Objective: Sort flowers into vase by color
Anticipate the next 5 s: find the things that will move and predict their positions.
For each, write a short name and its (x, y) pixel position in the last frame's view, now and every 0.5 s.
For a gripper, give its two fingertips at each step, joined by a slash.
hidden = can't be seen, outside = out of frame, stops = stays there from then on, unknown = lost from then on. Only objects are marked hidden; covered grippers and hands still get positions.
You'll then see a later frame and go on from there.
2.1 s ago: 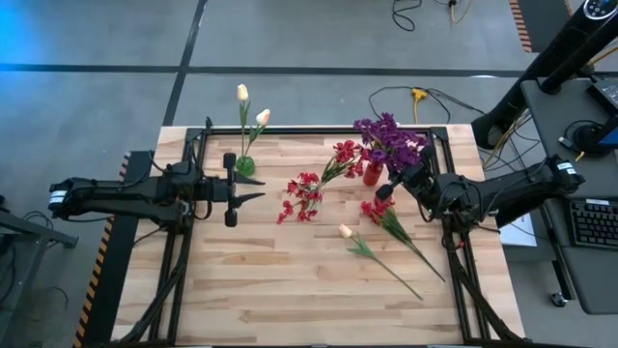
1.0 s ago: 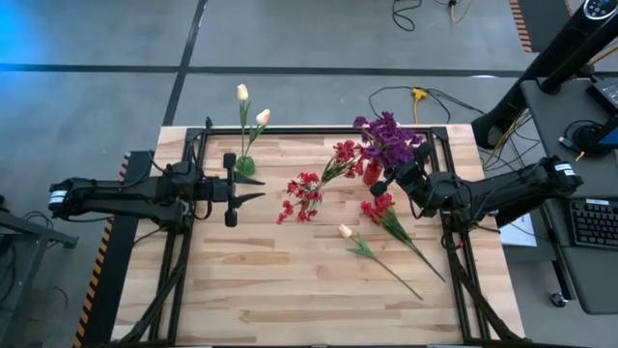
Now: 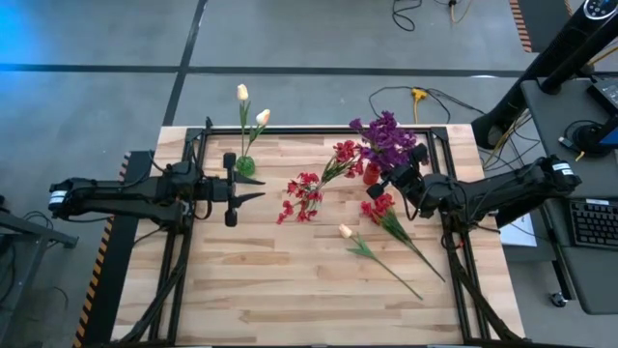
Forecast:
small purple flower bunch: (390, 150) (390, 150) (390, 150) (391, 150) (392, 151) (398, 159) (410, 178) (424, 180) (429, 178) (416, 188) (394, 209)
robot's left gripper: (265, 185)/(265, 192) (265, 185)/(265, 192) (265, 185)/(265, 192) (265, 185)/(265, 192) (265, 185)/(265, 192) (264, 182)/(265, 190) (268, 197)/(268, 203) (298, 232)/(298, 236) (332, 244)/(333, 247) (315, 274)/(316, 277) (311, 285)/(310, 288)
robot's right gripper: (374, 150)/(375, 149) (372, 151)/(373, 150) (374, 149)/(375, 149) (375, 151)/(376, 150) (375, 148)/(376, 147) (373, 153)/(374, 152) (381, 172)/(382, 171) (391, 180)/(392, 179) (398, 182)/(398, 181) (395, 199)/(396, 198) (383, 219)/(383, 217)

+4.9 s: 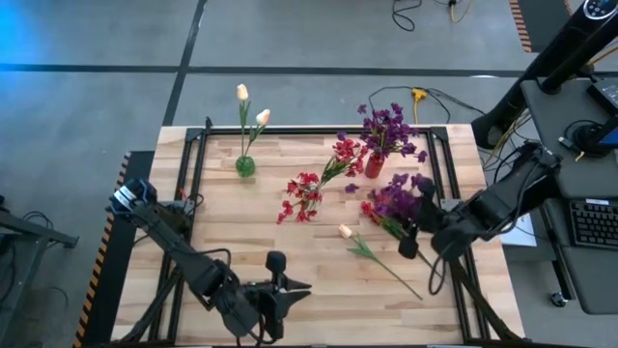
small purple flower bunch: (396, 205) (387, 224) (384, 236) (383, 239) stops
robot's left gripper: (311, 287)/(311, 291) (300, 267)/(300, 270) (285, 243)/(286, 246) (282, 242)/(283, 245) (274, 234)/(275, 238) (263, 225)/(263, 228) (254, 217)/(255, 220) stops
robot's right gripper: (384, 211)/(384, 210) (389, 243)/(389, 242) (389, 251)/(392, 245) (380, 236)/(388, 223) (375, 196)/(392, 184) (372, 185)/(390, 177) (367, 172)/(385, 166) (369, 166)/(387, 161) stops

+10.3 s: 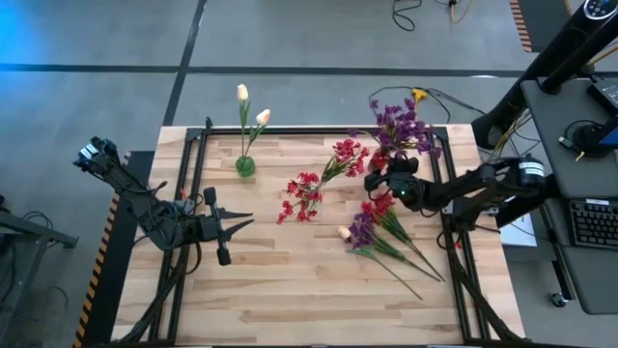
large purple flower bunch: (398, 133) (402, 139) (405, 146) (407, 155) (402, 160) (401, 166) (407, 173) (411, 175) (414, 177) (420, 181) (425, 186)
red vase: (379, 161) (381, 169) (381, 177) (384, 184) (384, 191) (384, 197) (386, 202) (390, 205) (394, 208) (398, 213) (401, 218)
robot's left gripper: (253, 216)/(253, 219) (253, 216)/(253, 219) (259, 223)/(259, 226) (285, 253)/(286, 256) (326, 271)/(326, 274) (341, 274)/(340, 277) (341, 274)/(340, 277) (344, 263)/(342, 273) (345, 260)/(343, 272) (349, 260)/(348, 271) (372, 254)/(370, 265)
robot's right gripper: (371, 159)/(383, 154) (374, 165)/(385, 158) (373, 176)/(383, 167) (376, 185)/(385, 175) (378, 189)/(386, 178) (377, 197)/(384, 185) (383, 204)/(390, 192) (388, 209)/(394, 197) (393, 210)/(399, 197) (396, 216)/(401, 201) (398, 223)/(402, 208)

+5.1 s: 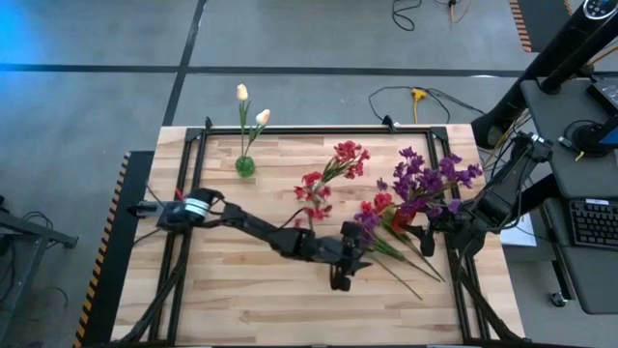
large purple flower bunch: (426, 187) (427, 196) (429, 205) (431, 214) (409, 227) (388, 240) (369, 251) (358, 256) (358, 251) (355, 246) (356, 247)
red vase: (402, 219) (400, 225) (399, 230) (398, 235) hidden hidden hidden hidden hidden hidden hidden
robot's left gripper: (374, 253)/(372, 264) (381, 250)/(378, 264) (379, 258)/(375, 274) (368, 264)/(361, 280) (332, 285)/(325, 303) (311, 266)/(307, 284) (286, 238)/(285, 256) (288, 241)/(287, 258) stops
robot's right gripper: (398, 224)/(402, 209) (398, 224)/(402, 209) (399, 225)/(402, 210) (395, 240)/(398, 224) (381, 263)/(383, 245) (363, 270)/(364, 252) (345, 259)/(347, 242) (340, 266)/(342, 250) (337, 264)/(339, 248) (336, 263)/(339, 246) (351, 265)/(354, 245)

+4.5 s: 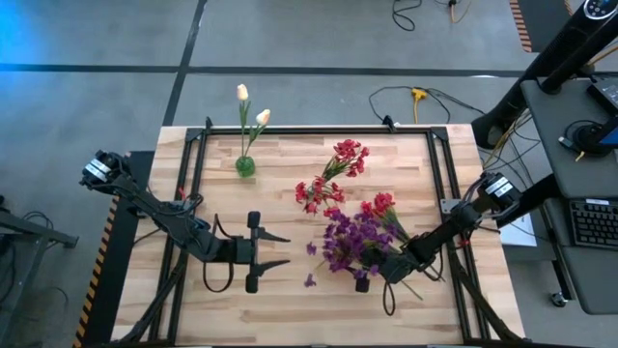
small purple flower bunch: (382, 242) (382, 242) (382, 242) (382, 242) (382, 242) (388, 221) (394, 200) (399, 184) (405, 174) (402, 195) (399, 205)
robot's left gripper: (290, 243)/(290, 260) (290, 242)/(290, 259) (303, 252)/(304, 270) (315, 246)/(317, 270) (317, 246)/(319, 268) (317, 245)/(319, 268) (317, 245)/(319, 268) (317, 245)/(320, 267) (326, 247)/(330, 269) (333, 244)/(336, 266) (340, 245)/(343, 266)
robot's right gripper: (336, 263)/(339, 246) (351, 265)/(354, 245) (386, 264)/(390, 248) (389, 262)/(393, 249) (390, 257)/(391, 253) (397, 254)/(397, 254) (398, 228)/(398, 227) (404, 197)/(404, 196) (411, 190)/(411, 190) (414, 215)/(414, 214) (412, 226)/(412, 225)

